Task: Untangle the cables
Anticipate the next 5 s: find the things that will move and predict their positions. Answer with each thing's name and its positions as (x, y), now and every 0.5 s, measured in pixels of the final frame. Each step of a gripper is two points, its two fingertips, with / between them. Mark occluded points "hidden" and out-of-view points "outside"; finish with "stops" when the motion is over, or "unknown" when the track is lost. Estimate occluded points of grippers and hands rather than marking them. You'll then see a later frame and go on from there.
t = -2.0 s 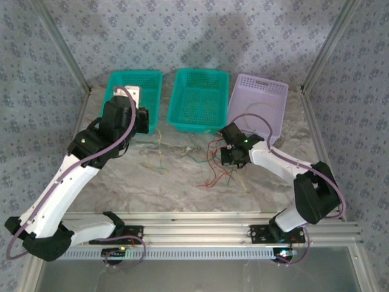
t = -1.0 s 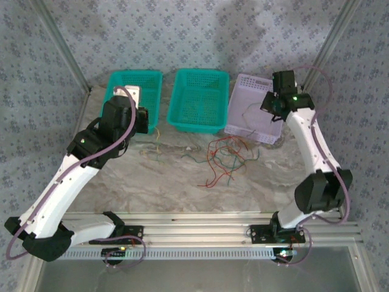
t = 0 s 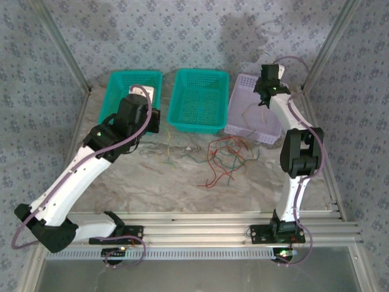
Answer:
yellow cable: (166, 144) (167, 145) (169, 146) (173, 143) (181, 136) (189, 130) (219, 107) (246, 101) (259, 110) (266, 112) (265, 114)
yellow cable: (264, 89) (264, 97) (264, 104) (264, 109) stops
robot's left gripper: (152, 110)/(152, 110) (154, 110)/(154, 110) (156, 111)/(156, 111) (159, 112)/(159, 112) (162, 110)/(162, 110) (175, 93)/(175, 93) (207, 67)/(207, 67) (237, 58)/(237, 58) (254, 83)/(254, 83) (253, 95)/(253, 95) (251, 114)/(252, 115)
robot's right gripper: (268, 86)/(268, 86) (265, 107)/(265, 107) (269, 112)/(269, 112) (268, 117)/(272, 119) (269, 106)/(280, 112) (263, 97)/(278, 108) (271, 96)/(291, 110) (292, 111)/(311, 127) (290, 115)/(312, 129) (287, 117)/(309, 130) (285, 118)/(308, 131)

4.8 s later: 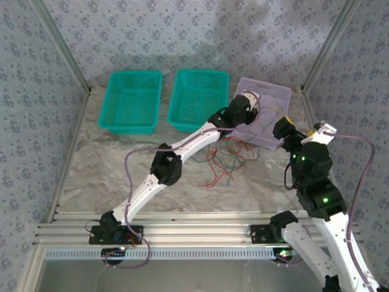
yellow cable: (266, 114) (263, 113) (262, 110) (261, 108) stops
red cable: (213, 159) (213, 159) (213, 159) (213, 159) (213, 159) (213, 159) (213, 159) (213, 159) (213, 159) (213, 159) (203, 159)
green cable: (210, 159) (210, 159) (210, 159) (210, 159) (210, 159) (210, 159) (210, 159) (210, 159) (210, 159) (210, 159) (204, 165)
yellow cable: (235, 150) (235, 150) (235, 150) (235, 150) (235, 150) (235, 150) (235, 150) (235, 150) (235, 150) (234, 151) (228, 154)
robot's left gripper: (253, 109)/(253, 109) (246, 117)/(251, 120) (243, 113)/(256, 120) (241, 98)/(259, 107) (238, 92)/(257, 101) (225, 81)/(245, 86) (194, 104)/(216, 108) (191, 139)/(211, 142) (204, 148)/(216, 150) (214, 148)/(214, 148) (203, 153)/(203, 153)
robot's right gripper: (286, 118)/(308, 131) (285, 118)/(307, 131) (284, 118)/(306, 131) (278, 119)/(300, 131) (275, 118)/(297, 131) (267, 120)/(289, 132) (244, 140)/(264, 148) (239, 143)/(258, 151) (237, 144)/(256, 152) (236, 147)/(254, 155) (230, 152)/(247, 158)

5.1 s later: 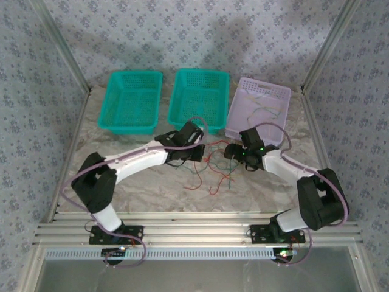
red cable: (200, 159) (195, 159) (194, 159) (192, 157) (185, 154) (167, 145) (177, 142) (183, 147) (181, 145) (175, 129) (183, 106)
red cable: (219, 161) (216, 162) (214, 162) (214, 162) (216, 158) (218, 141) (205, 139) (194, 139) (199, 138) (205, 146) (208, 153)
red cable: (223, 170) (221, 172) (220, 172) (219, 172) (219, 169) (219, 158) (207, 147) (196, 147) (201, 145) (207, 150) (209, 155)
green cable: (202, 166) (199, 170) (198, 171) (198, 171) (199, 167) (201, 150) (200, 137) (192, 138) (197, 135) (204, 139) (208, 145)
green cable: (232, 164) (230, 164) (229, 165) (229, 165) (228, 163) (228, 155) (222, 164) (221, 168) stops
green cable: (226, 160) (222, 161) (221, 162) (220, 162) (220, 159) (216, 148) (208, 140) (199, 140) (203, 138) (209, 142) (212, 148)
yellow cable: (226, 155) (220, 157) (218, 158) (217, 158) (217, 156) (215, 147) (205, 141) (194, 141) (200, 139) (208, 146) (212, 153)
robot's left gripper: (200, 153)/(200, 153) (195, 152)/(195, 152) (192, 151)/(192, 151) (192, 151)/(192, 151) (179, 143)/(179, 143) (159, 135)/(159, 135) (169, 135)/(170, 135) (177, 138)/(177, 138) (178, 140)/(178, 140) (164, 125)/(164, 125) (177, 87)/(178, 87)
robot's right gripper: (229, 153)/(245, 159) (220, 149)/(228, 151) (222, 149)/(229, 151) (222, 152)/(223, 152) (230, 148)/(230, 148) (236, 136)/(236, 136) (219, 131)/(219, 130) (207, 129)/(207, 129) (213, 125)/(213, 125) (221, 138)/(221, 138) (225, 142)/(225, 142)

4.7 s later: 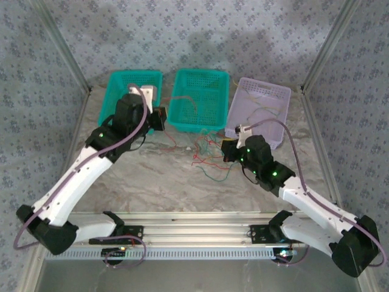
red cable: (173, 119) (190, 98) (197, 93) (196, 97) (196, 101) stops
red cable: (206, 152) (210, 154) (212, 155) (213, 156) (215, 156) (216, 151) (214, 149) (214, 146) stops
red cable: (208, 153) (210, 156) (211, 158) (213, 159) (215, 159) (215, 154) (214, 152) (214, 151) (214, 149) stops
green cable: (206, 142) (209, 146) (211, 148) (213, 149) (215, 150) (215, 144) (213, 142) (213, 141) (213, 140) stops
green cable: (211, 146) (214, 150) (216, 152) (217, 154) (219, 154) (221, 149) (220, 148) (219, 146) stops
yellow cable: (210, 151) (213, 154) (215, 156) (216, 157) (218, 158) (219, 153) (217, 151) (217, 150) stops
robot's left gripper: (163, 110)/(163, 110) (184, 83)/(184, 83) (199, 73)/(199, 73) (196, 86)/(198, 86) (192, 88)/(205, 88) (187, 89)/(203, 88) (189, 125)/(202, 121) (190, 135)/(200, 130) (195, 139)/(204, 136) (197, 143)/(205, 141) (198, 148)/(206, 149)
robot's right gripper: (223, 141)/(223, 141) (226, 143)/(226, 143) (227, 148)/(227, 148) (228, 149)/(228, 149) (231, 148)/(231, 148) (231, 143)/(232, 142) (230, 139)/(230, 139) (231, 137)/(231, 137) stops

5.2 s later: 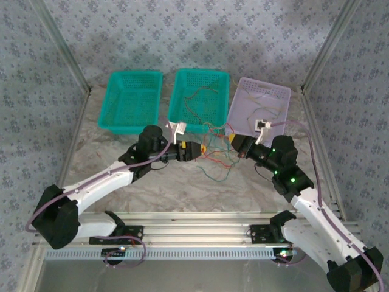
red cable: (215, 145) (219, 141) (220, 143) (220, 146) (221, 148) (219, 148) (214, 149) (210, 150) (205, 153) (201, 152) (198, 149)
red cable: (216, 148) (220, 144) (221, 145) (223, 147) (224, 148) (224, 148) (220, 149) (216, 150) (212, 153) (209, 153) (207, 151)
green cable: (214, 138) (218, 134) (219, 137) (220, 139) (221, 141) (220, 142) (216, 142) (212, 143) (208, 146) (205, 147) (203, 145)
green cable: (221, 145) (226, 142) (226, 144) (226, 145) (226, 147) (225, 147) (221, 147) (217, 148) (213, 151) (209, 151) (206, 150)
yellow cable: (218, 148) (221, 145) (222, 147) (222, 148) (223, 150) (221, 151) (217, 151) (212, 151) (208, 153) (204, 153) (201, 152)
robot's left gripper: (197, 148)/(205, 148) (194, 147)/(204, 147) (197, 151)/(208, 152) (203, 152)/(213, 154) (206, 153)/(216, 156) (203, 161)/(212, 165) (198, 146)/(209, 150) (194, 147)/(204, 150) (199, 148)/(199, 148) (194, 148)/(194, 148) (193, 146)/(193, 146)
robot's right gripper: (230, 136)/(230, 136) (235, 133)/(235, 133) (234, 131)/(234, 131) (232, 134)/(232, 134) (233, 139)/(233, 139) (235, 138)/(235, 138) (227, 140)/(227, 140) (224, 141)/(224, 141) (219, 144)/(220, 144) (210, 146)/(217, 145) (202, 158)/(207, 155)

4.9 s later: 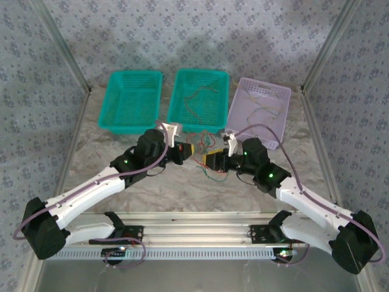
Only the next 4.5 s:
red cable: (198, 149) (197, 149) (188, 149) (170, 150) (161, 150) (156, 150) (146, 150) (148, 150) (154, 150) (156, 150)
red cable: (207, 151) (204, 151) (201, 151) (187, 163) (196, 168) (222, 162) (208, 171) stops
green cable: (204, 145) (201, 148) (190, 147) (175, 148) (170, 148) (167, 145) (157, 151) stops
green cable: (219, 171) (219, 171) (222, 169) (224, 167) (229, 162) (238, 151) (248, 165) stops
green cable: (207, 150) (204, 150) (204, 153) (204, 155) (205, 155) (205, 149) (202, 169) stops
yellow cable: (202, 152) (199, 153) (190, 153) (174, 154) (168, 155) (166, 155) (149, 150) (151, 149) (156, 148) (158, 148)
robot's left gripper: (193, 147)/(193, 147) (192, 146)/(192, 146) (178, 146)/(178, 146) (158, 145)/(158, 145) (150, 149)/(150, 149) (144, 149)/(144, 149) (132, 148)/(132, 148) (136, 148)/(136, 148) (142, 149)/(142, 149) (144, 151)/(144, 151)
robot's right gripper: (203, 157)/(209, 154) (203, 156)/(203, 156) (225, 147)/(225, 147) (243, 151)/(244, 151) (250, 142)/(250, 142) (268, 131)/(268, 131) (284, 134)/(284, 134) (237, 134)/(239, 135) (178, 152)/(188, 150) (165, 146)/(174, 142)

